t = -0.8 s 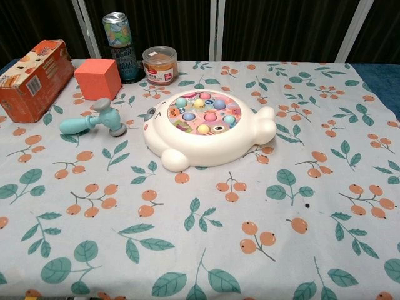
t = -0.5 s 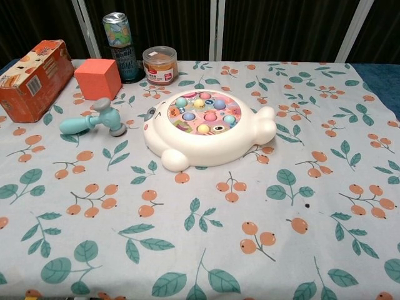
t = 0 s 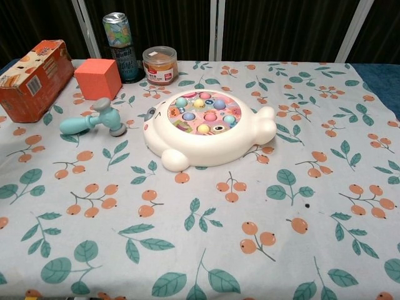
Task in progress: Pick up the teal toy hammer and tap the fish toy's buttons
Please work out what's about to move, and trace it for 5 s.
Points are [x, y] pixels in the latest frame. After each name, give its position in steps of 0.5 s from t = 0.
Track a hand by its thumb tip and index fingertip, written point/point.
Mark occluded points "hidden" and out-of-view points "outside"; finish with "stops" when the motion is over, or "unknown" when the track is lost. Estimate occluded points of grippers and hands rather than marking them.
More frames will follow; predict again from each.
teal toy hammer: [95, 121] [95, 121] [95, 121] [95, 121] [95, 121] [95, 119] [97, 116] [94, 93] [121, 84] [148, 82] [164, 77]
five-fingered robot hand: outside [55, 111]/[77, 74] [76, 123]/[89, 96] [92, 128]/[98, 107] [98, 125]/[102, 105] [101, 123]/[103, 105] [102, 119]/[104, 102] [102, 97]/[106, 79] [127, 89]/[133, 70] [155, 86]/[160, 69] [172, 82]/[175, 65]

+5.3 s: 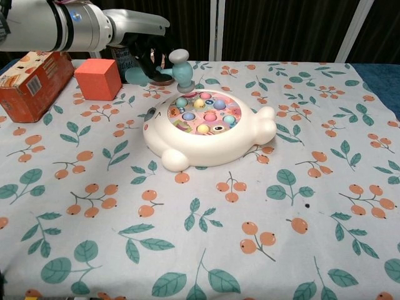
teal toy hammer: [163, 73] [161, 81] [165, 84] [167, 93] [153, 82] [121, 96] [98, 121] [98, 128] [100, 124] stops
five-fingered robot hand: [171, 78]/[174, 61] [169, 87]/[177, 69] [173, 91]/[182, 73] [175, 99]/[188, 81] [161, 88]/[168, 70] [129, 102]/[134, 82] [105, 127]/[113, 108] [105, 134]/[114, 115] [106, 131]/[116, 111] [103, 126]/[117, 99] [85, 101]/[109, 55]

